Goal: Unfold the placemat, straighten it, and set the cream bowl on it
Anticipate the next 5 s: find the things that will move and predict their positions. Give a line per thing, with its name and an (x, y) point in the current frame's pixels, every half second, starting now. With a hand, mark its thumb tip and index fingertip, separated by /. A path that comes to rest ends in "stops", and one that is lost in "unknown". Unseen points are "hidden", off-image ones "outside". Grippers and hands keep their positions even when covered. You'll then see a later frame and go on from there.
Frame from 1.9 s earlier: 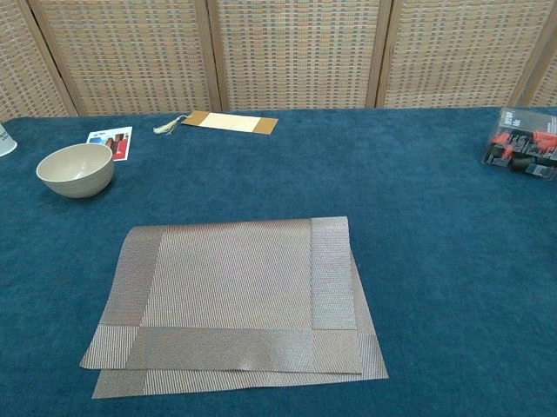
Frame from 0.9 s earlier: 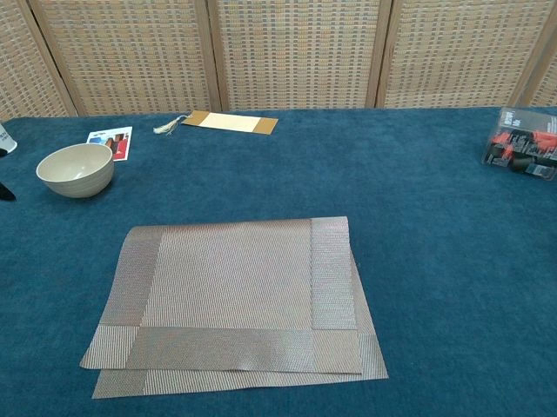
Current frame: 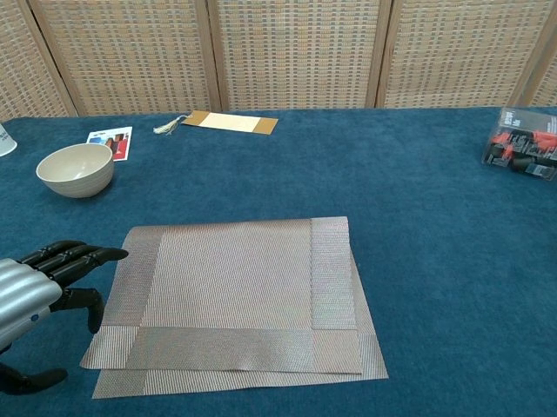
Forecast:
beige woven placemat: (237, 302) (238, 301) (238, 301) (238, 301) (239, 300) (239, 300) (238, 299) (238, 292) (241, 280) (240, 254) (243, 259)
left robot hand: (65, 374)/(93, 332) (82, 366)/(95, 342) (76, 367)/(89, 345) (86, 363)/(95, 348) (91, 355)/(97, 349) (92, 346)/(97, 343) (95, 284)/(100, 283) (117, 174)/(122, 171) (149, 124)/(153, 121) (142, 118)/(145, 113) (132, 128)/(140, 79)

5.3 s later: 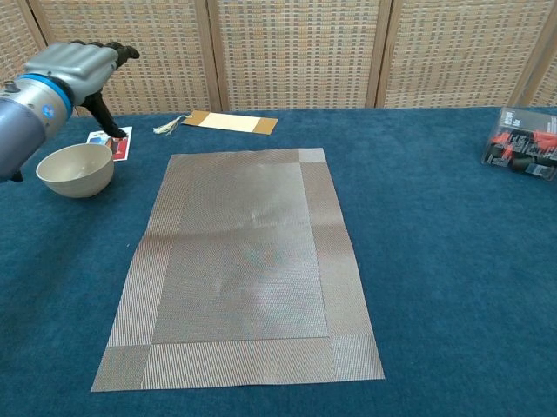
left robot hand: (125, 136)/(137, 57) (0, 139)/(3, 56) outside outside outside outside outside outside outside outside outside
right robot hand: outside outside outside outside (441, 367)/(373, 252) (387, 383)/(326, 274) (378, 383)/(321, 277) (360, 376)/(310, 273) (337, 357)/(304, 282) (335, 331)/(326, 301) (351, 328)/(345, 305)

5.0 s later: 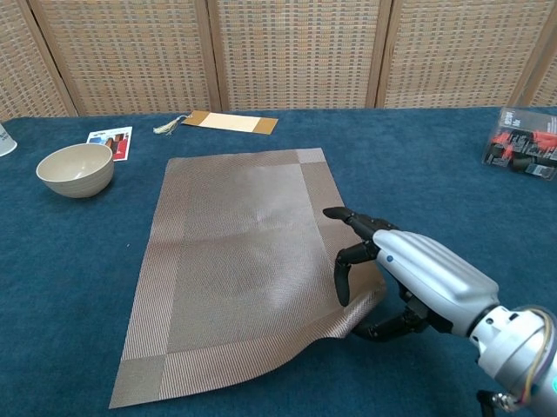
beige woven placemat: (247, 262) (268, 263) (316, 255) (385, 252) (405, 242) (409, 249) stops
left robot hand: outside outside outside outside outside outside outside (93, 183)/(131, 80) (180, 202)/(224, 122) (203, 220)/(246, 150) (221, 224)/(261, 163)
right robot hand: (351, 328)/(345, 305) (400, 310)/(397, 289) (467, 253)/(468, 233) (540, 206)/(536, 188) (555, 180)/(551, 163) outside outside outside outside outside outside

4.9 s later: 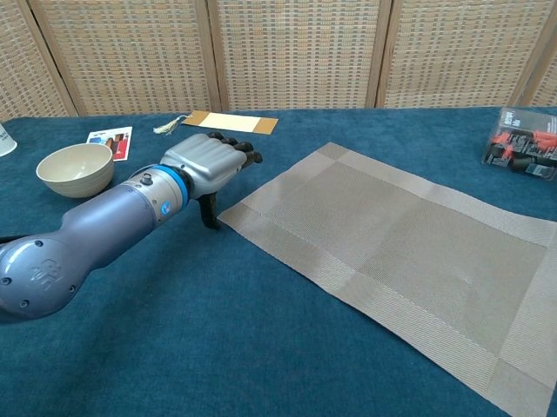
beige woven placemat: (406, 251) (406, 250) (406, 251) (403, 254) (388, 257) (359, 269) (336, 283) (327, 296) (317, 304) (312, 308) (312, 308)
left robot hand: (218, 227)/(260, 161) (231, 214)/(265, 170) (239, 204)/(255, 190) (239, 200)/(244, 198) (220, 207)/(225, 205) (182, 237)/(188, 235) (150, 280)/(156, 278) (130, 322)/(137, 319) (108, 340)/(130, 317) (73, 300)/(141, 209) (52, 210)/(85, 155)

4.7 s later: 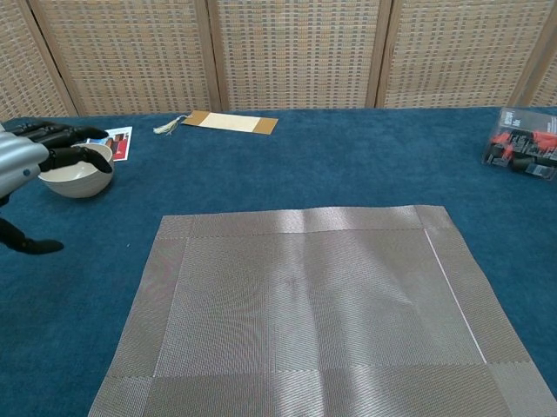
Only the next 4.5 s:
cream bowl: (76, 170) (76, 170) (76, 170) (76, 170) (94, 169) (107, 164) (176, 170) (265, 209) (300, 250) (299, 265)
left robot hand: (63, 246)/(111, 171) (45, 187)/(68, 144) (52, 194)/(69, 162) (63, 199)/(72, 177) (74, 190)/(77, 175) (86, 185)/(89, 170) (149, 194)/(154, 178) (229, 234)/(235, 220) (259, 273)/(266, 261) (219, 278)/(252, 213)

